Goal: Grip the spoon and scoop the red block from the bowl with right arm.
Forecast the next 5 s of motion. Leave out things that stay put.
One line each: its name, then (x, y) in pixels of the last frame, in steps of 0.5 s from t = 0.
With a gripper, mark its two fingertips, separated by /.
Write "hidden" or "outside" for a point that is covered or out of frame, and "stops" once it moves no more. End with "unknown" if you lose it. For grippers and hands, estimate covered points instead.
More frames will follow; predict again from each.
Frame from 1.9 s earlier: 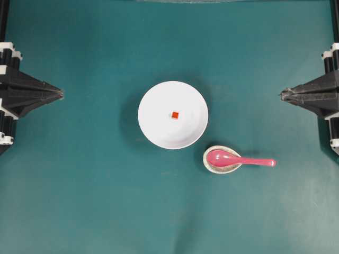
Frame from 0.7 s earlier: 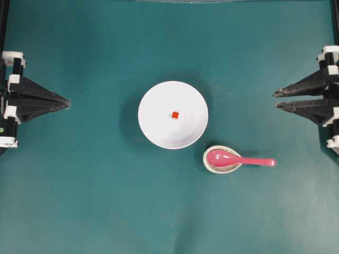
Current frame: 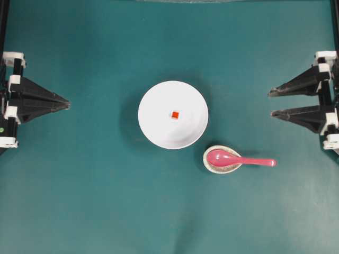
robot's right gripper: (275, 122)/(272, 87) (255, 147)/(251, 115) (248, 162)/(246, 133) (252, 168)/(252, 140) (250, 171)/(251, 143) (252, 174)/(252, 146) (252, 173)/(252, 145) (251, 171)/(252, 145) stops

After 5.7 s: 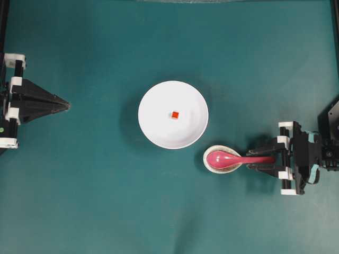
pink spoon: (238, 160) (238, 160) (238, 160) (238, 160) (237, 156) (235, 152) (223, 131) (207, 108) (195, 113) (199, 107) (202, 104)
robot's right gripper: (251, 172)/(251, 147) (251, 172)/(251, 146) (250, 172)/(250, 146) (250, 170)/(250, 147) (250, 168)/(250, 150) (249, 162)/(249, 142) (238, 139)/(238, 118) (223, 112)/(226, 93) (208, 118)/(208, 100) (208, 111)/(210, 93) (209, 107)/(211, 89)

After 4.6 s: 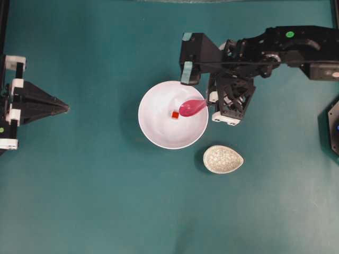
pink spoon: (200, 105) (202, 104) (201, 107) (200, 110) (191, 112) (181, 114) (171, 110) (167, 108) (168, 109) (174, 108) (183, 109)
small red block: (175, 115) (175, 115) (175, 115) (175, 115) (169, 116) (159, 116) (150, 113) (147, 111) (149, 111) (154, 110) (162, 111)
robot's left gripper: (66, 101)/(66, 106) (67, 93)/(66, 98) stops
robot's right gripper: (208, 108)/(211, 90) (209, 108)/(212, 89) (209, 114)/(211, 96) (205, 114)/(208, 96) (197, 115)/(199, 97) (184, 117)/(186, 99) (175, 114)/(177, 96) (171, 112)/(174, 94) (172, 112)/(175, 93) (181, 113)/(184, 95) (193, 113)/(196, 94)

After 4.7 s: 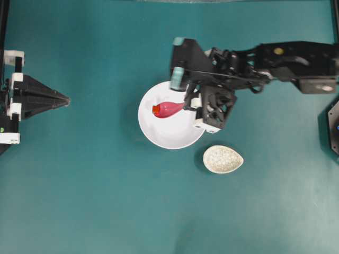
pink spoon: (177, 107) (187, 111) (192, 113) (192, 111) (192, 107) (193, 104) (194, 99) (196, 97) stops
small red block: (156, 109) (166, 112) (171, 112) (171, 110) (168, 106) (168, 103) (169, 98) (170, 95) stops
robot's right gripper: (184, 112)/(187, 94) (199, 122)/(202, 103) (202, 120)/(206, 102) (202, 120)/(205, 102) (203, 117)/(206, 98) (204, 113)/(206, 93) (203, 110)/(206, 89) (208, 106)/(211, 85) stops

